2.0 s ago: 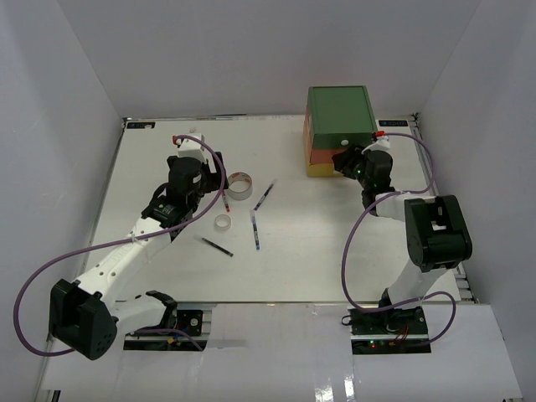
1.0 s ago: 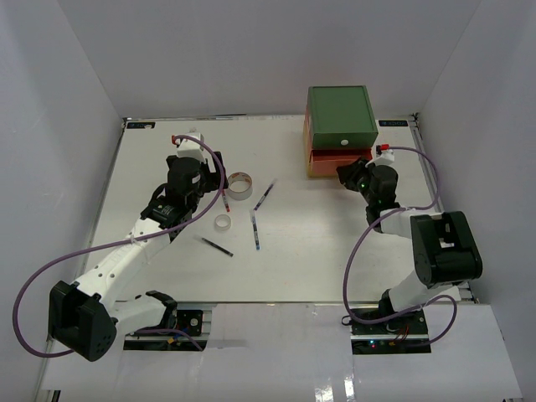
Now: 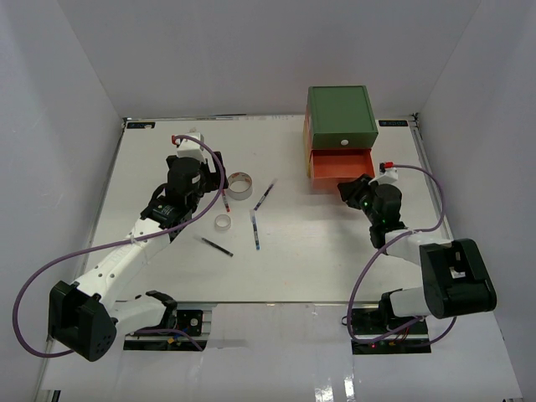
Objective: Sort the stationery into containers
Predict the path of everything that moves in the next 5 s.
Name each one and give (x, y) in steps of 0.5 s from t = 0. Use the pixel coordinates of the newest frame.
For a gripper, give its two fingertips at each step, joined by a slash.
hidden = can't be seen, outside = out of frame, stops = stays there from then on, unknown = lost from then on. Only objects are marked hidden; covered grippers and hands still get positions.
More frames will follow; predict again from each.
blue pen: (255, 229) (255, 229) (255, 229) (255, 229) (265, 222) (293, 199) (321, 177) (340, 163) (344, 171) (344, 176) (344, 176)
robot's left gripper: (195, 170)/(223, 168) (195, 170)/(223, 168) (194, 170)/(222, 168) (182, 172)/(211, 167) (179, 172)/(208, 166) (179, 172)/(207, 166) (179, 172)/(207, 166) (179, 172)/(207, 166) (178, 172)/(206, 165) (175, 171)/(203, 164) (154, 176)/(183, 166)
robot's right gripper: (340, 184)/(344, 185) (337, 185)/(351, 189) (300, 193)/(319, 189) (247, 223)/(264, 214) (252, 229)/(258, 226) (260, 223)/(261, 222) (321, 175)/(323, 175) (344, 161)/(345, 162) (343, 152)/(353, 167) (293, 157)/(318, 156) (231, 234)/(244, 212)

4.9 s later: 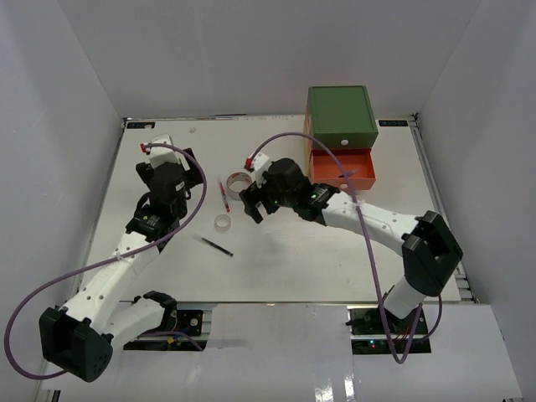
black pen: (214, 245) (214, 245) (215, 245) (231, 249) (286, 195) (328, 169) (337, 166) stops
robot's left gripper: (161, 171)/(190, 162) (148, 190)/(177, 179) (144, 191)/(174, 181) (157, 188)/(188, 181) (182, 173)/(211, 169) (189, 173)/(216, 170) (187, 173)/(215, 170) (187, 173)/(215, 170) (184, 172)/(212, 169) stops
robot's right gripper: (246, 210)/(264, 190) (211, 253)/(219, 231) (211, 252)/(216, 240) (226, 250)/(226, 249) (279, 197)/(280, 197) (341, 168)/(342, 169) (340, 156)/(344, 160) (318, 150)/(334, 159) (257, 177)/(277, 177) (260, 185)/(275, 185) (266, 190)/(275, 190)

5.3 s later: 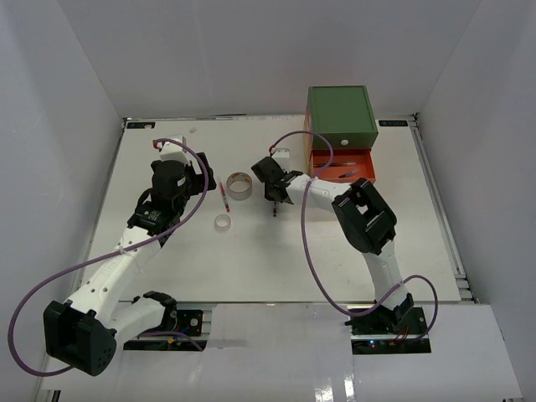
purple pen: (276, 199) (288, 182) (331, 167) (344, 161) (336, 168) (336, 168) (336, 168) (336, 168) (336, 168) (336, 168) hidden
red pen: (224, 194) (224, 194) (224, 194) (224, 194) (224, 194) (224, 194) (224, 194) (224, 194) (223, 194) (225, 187) (250, 176)
robot's left gripper: (183, 174)/(211, 170) (183, 174)/(211, 170) (183, 174)/(211, 170) (183, 174)/(211, 170) (184, 174)/(211, 171) (202, 189)/(227, 184) (209, 201)/(228, 196) (213, 191)/(227, 187) (216, 187)/(222, 185) (220, 176)/(222, 176) (250, 151)/(253, 151)
robot's right gripper: (274, 193)/(277, 193) (282, 181)/(284, 181) (336, 158)/(338, 158) (350, 153)/(352, 155) (341, 146)/(354, 162) (348, 146)/(373, 152) (342, 183)/(367, 183) (341, 190)/(366, 189) (337, 194)/(362, 191) (325, 195)/(350, 188) (278, 194)/(298, 181)

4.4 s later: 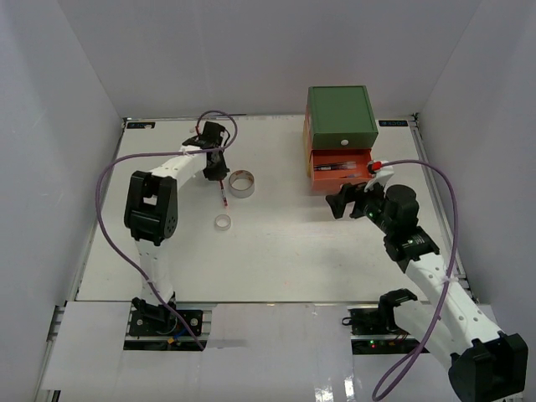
red pen: (222, 188) (247, 177) (260, 171) (262, 174) (267, 180) (307, 170) (337, 163) (337, 165) (338, 170) (338, 176) (337, 174)
robot's left gripper: (219, 178)/(222, 177) (248, 150)/(250, 149) (264, 158)/(266, 159) (266, 161)/(267, 162) (260, 158)/(270, 164) (226, 151)/(250, 153) (209, 162)/(235, 161) (208, 162)/(234, 161) stops
robot's right gripper: (327, 196)/(351, 189) (282, 194)/(302, 181) (254, 183)/(268, 173) (254, 176)/(260, 172) (259, 175)/(260, 175) (308, 165)/(309, 165) (346, 157)/(347, 158) (349, 158)/(350, 161) (339, 155)/(354, 169) (337, 182)/(360, 182) (331, 189)/(353, 188)

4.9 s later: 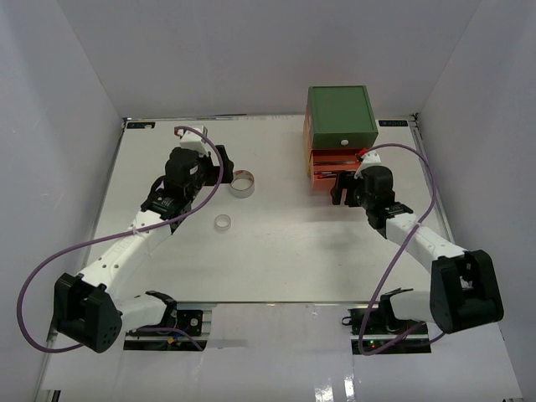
orange drawer: (343, 169) (341, 160) (340, 151) (339, 146) stops
robot's right gripper: (332, 191)/(354, 190) (328, 176)/(350, 175) (324, 167)/(345, 166) (324, 160)/(345, 159) (324, 155)/(345, 156) (328, 157)/(353, 158) (335, 178)/(359, 180) (335, 183)/(353, 191) (333, 175)/(348, 186) (332, 162)/(344, 172) (333, 167)/(340, 174)

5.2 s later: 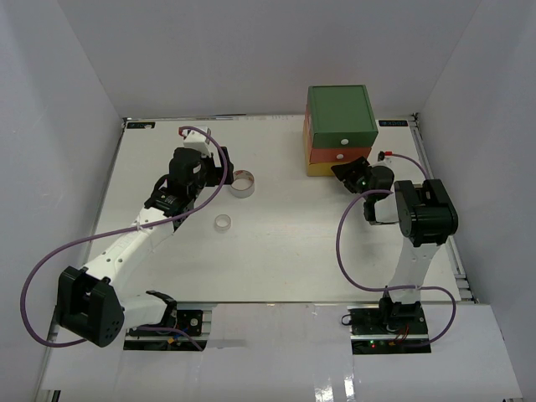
yellow drawer: (335, 158) (335, 158) (335, 163) (336, 171) (338, 181) stops
small clear tape roll: (222, 223) (222, 223) (222, 223) (222, 223) (222, 223) (222, 223) (222, 223) (222, 223) (226, 222) (263, 209) (323, 185)
robot's left gripper: (205, 165)/(232, 165) (205, 165)/(232, 165) (205, 165)/(232, 165) (205, 165)/(232, 165) (206, 165)/(233, 166) (206, 166)/(233, 166) (197, 172)/(224, 169) (169, 172)/(195, 162) (169, 171)/(194, 161) (173, 169)/(198, 161) (176, 169)/(201, 161)
robot's right gripper: (334, 166)/(340, 173) (334, 167)/(339, 172) (335, 168)/(337, 171) (336, 178)/(339, 180) (339, 196)/(341, 198) (336, 198)/(347, 205) (294, 192)/(311, 188) (228, 213)/(242, 203) (227, 219)/(233, 214) (254, 216)/(255, 215) (329, 181)/(330, 181)

